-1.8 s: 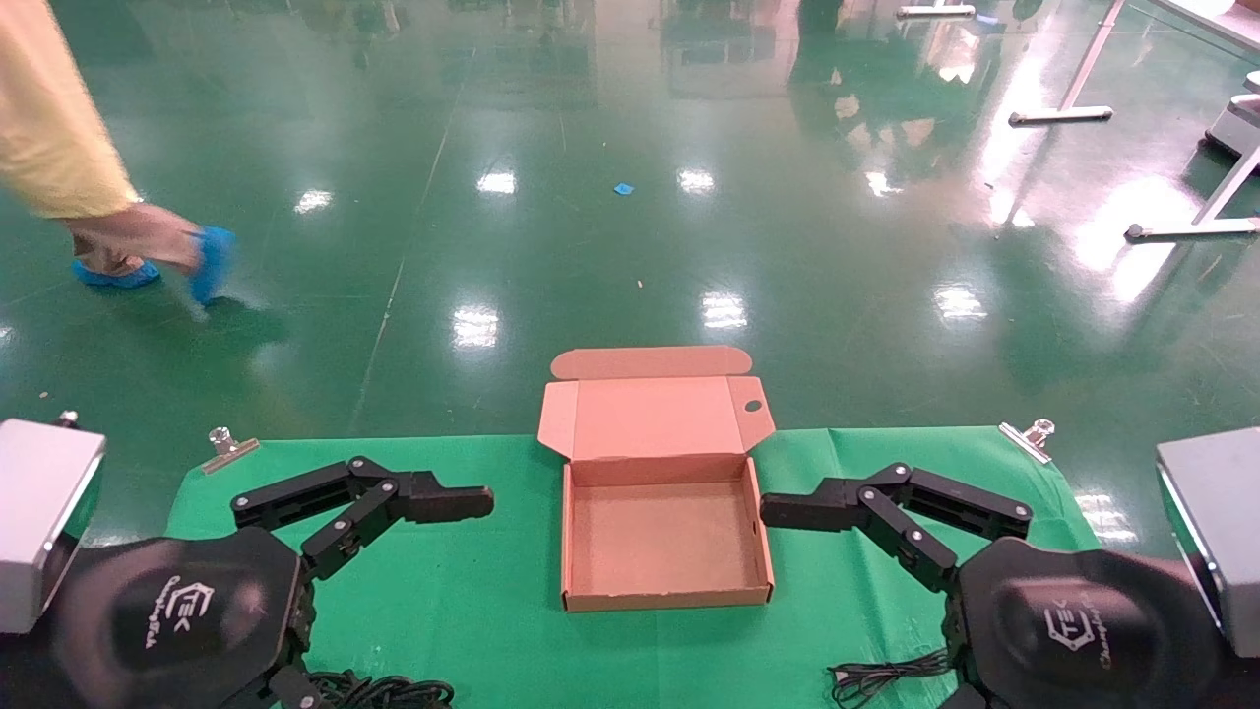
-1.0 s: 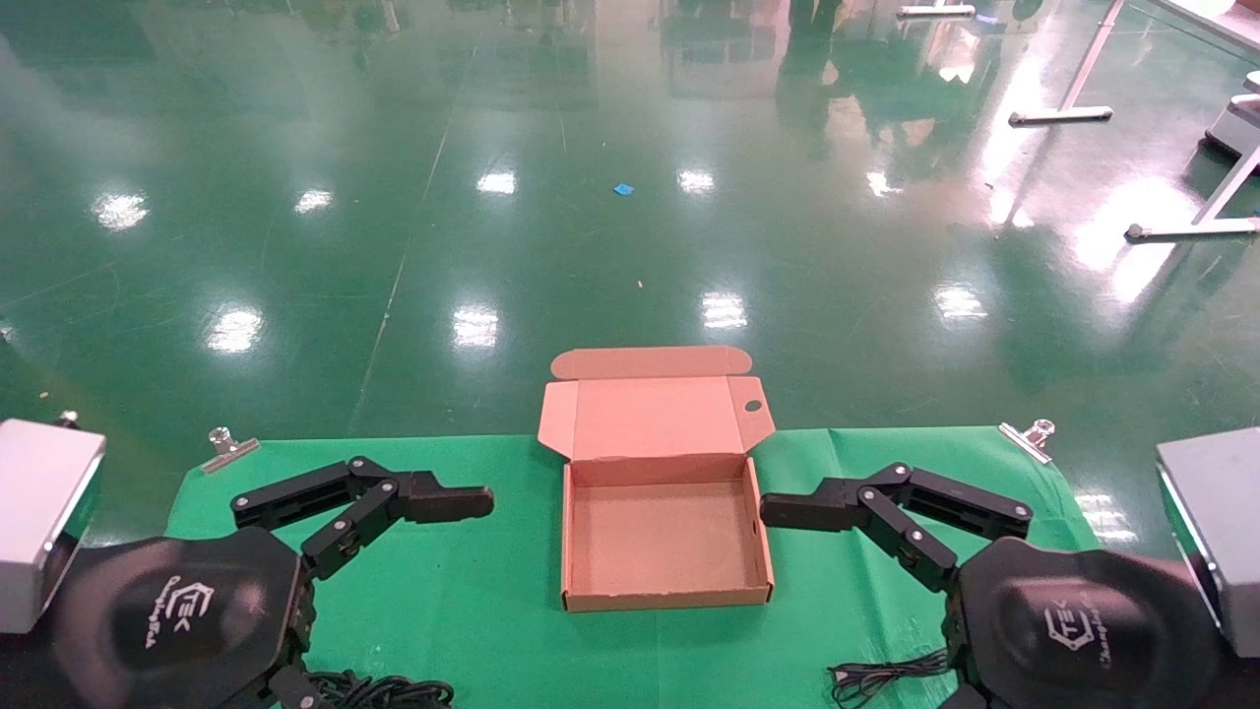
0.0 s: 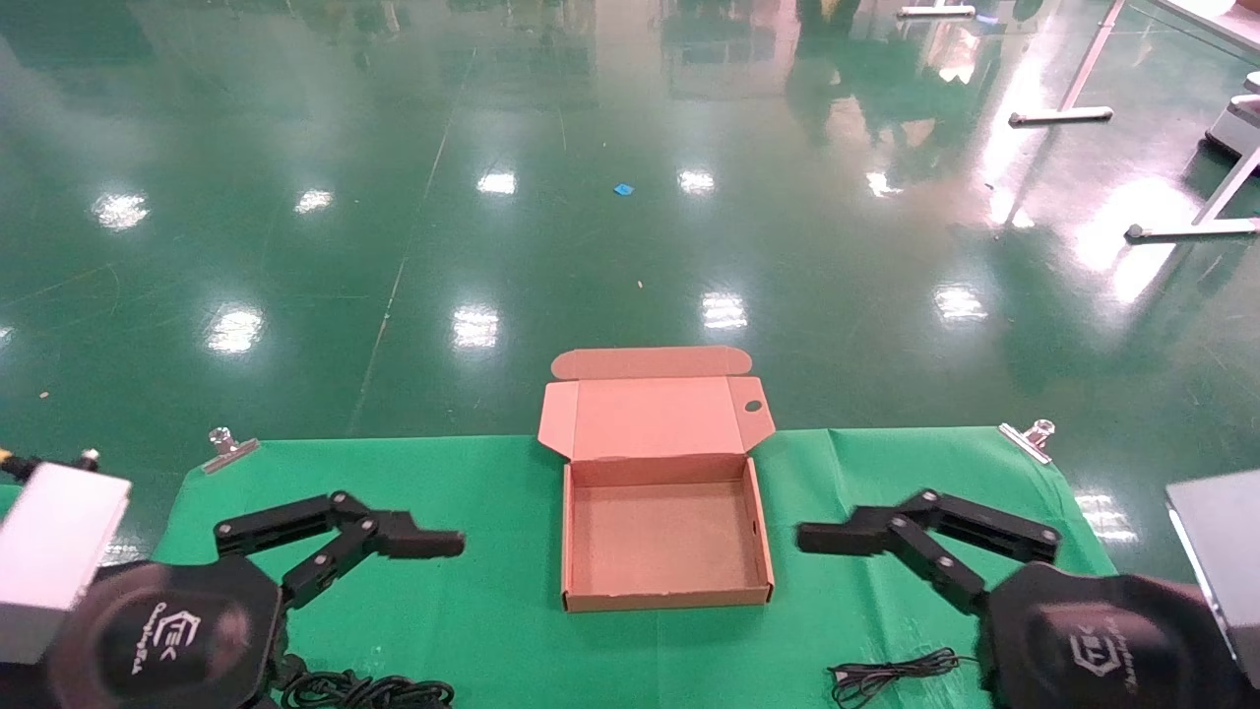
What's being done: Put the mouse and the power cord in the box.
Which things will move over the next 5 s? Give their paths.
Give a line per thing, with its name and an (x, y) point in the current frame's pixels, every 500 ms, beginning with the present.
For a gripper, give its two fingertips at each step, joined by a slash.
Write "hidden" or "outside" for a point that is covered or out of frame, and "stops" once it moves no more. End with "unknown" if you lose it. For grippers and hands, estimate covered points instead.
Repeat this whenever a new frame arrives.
black wired mouse: (955, 693) (955, 693) (955, 693) (955, 693) (955, 693) (955, 693) (955, 693) (955, 693) (955, 689) (997, 646) (897, 494)
bundled black power cord: (368, 695) (368, 695) (368, 695) (368, 695) (368, 695) (368, 695) (368, 695) (368, 698) (369, 699) (396, 683) (515, 487)
robot's left gripper: outside/(455, 570) outside/(415, 649) outside/(378, 680) outside/(371, 656) outside/(361, 649) outside/(360, 667) outside/(363, 668) outside/(363, 679) outside/(362, 697) outside/(382, 692) (511, 519)/(508, 502)
robot's right gripper: outside/(810, 593) outside/(890, 678) outside/(952, 691) outside/(976, 651) outside/(940, 642) outside/(922, 634) outside/(920, 634) (940, 703)/(920, 646) (932, 686)/(923, 663) (957, 629)/(956, 623) (881, 469)/(880, 464)

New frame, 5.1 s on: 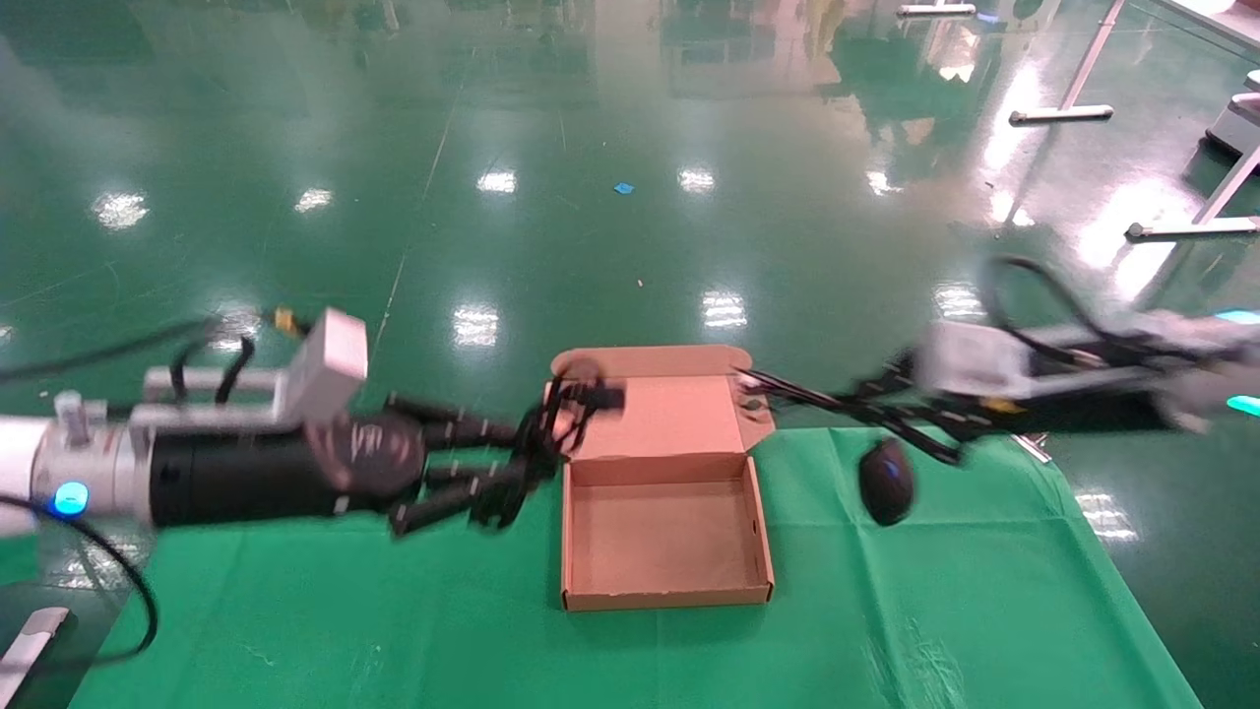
black wired mouse: (868, 459) (612, 506) (645, 527) (677, 547) (692, 557) stops
bundled black power cord: (543, 439) (522, 295) (539, 349) (557, 402) (669, 472) (696, 513) (708, 506) (716, 522) (722, 536) stops
robot's left gripper: (530, 476)/(526, 460) (511, 357)/(505, 342) (447, 395)/(441, 378) (540, 430)/(536, 413) (651, 476)/(649, 460) (682, 516)/(679, 501) (687, 522)/(683, 503) (696, 543)/(682, 501) (675, 552)/(648, 480) (613, 565)/(585, 466) (510, 648)/(502, 497)
robot's right gripper: (838, 451)/(838, 447) (656, 493)/(656, 489) (670, 518)/(671, 514) (700, 513)/(701, 508) (818, 479)/(816, 456) (984, 474)/(978, 413) (989, 486)/(983, 402) (915, 491)/(920, 402) (844, 510)/(859, 412) (797, 562)/(814, 446) (776, 696)/(780, 529)

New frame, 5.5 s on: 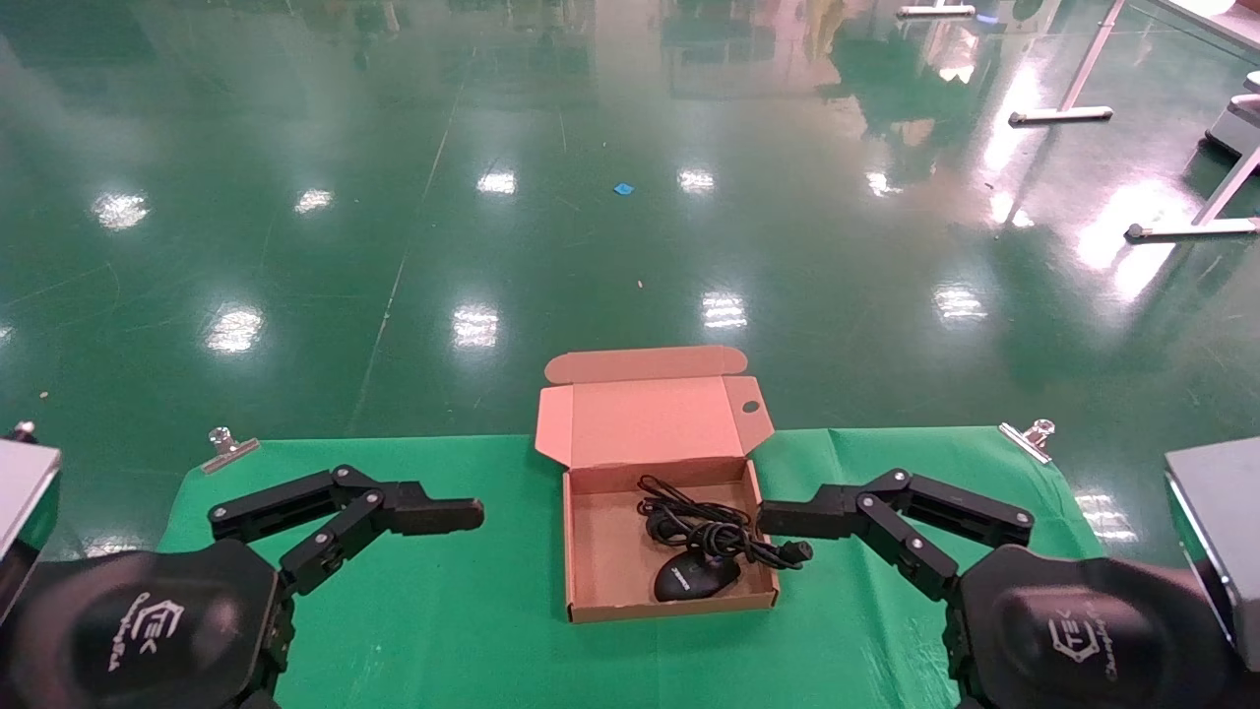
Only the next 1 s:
robot's left gripper: outside/(458, 541) outside/(467, 530) (465, 707)/(470, 527)

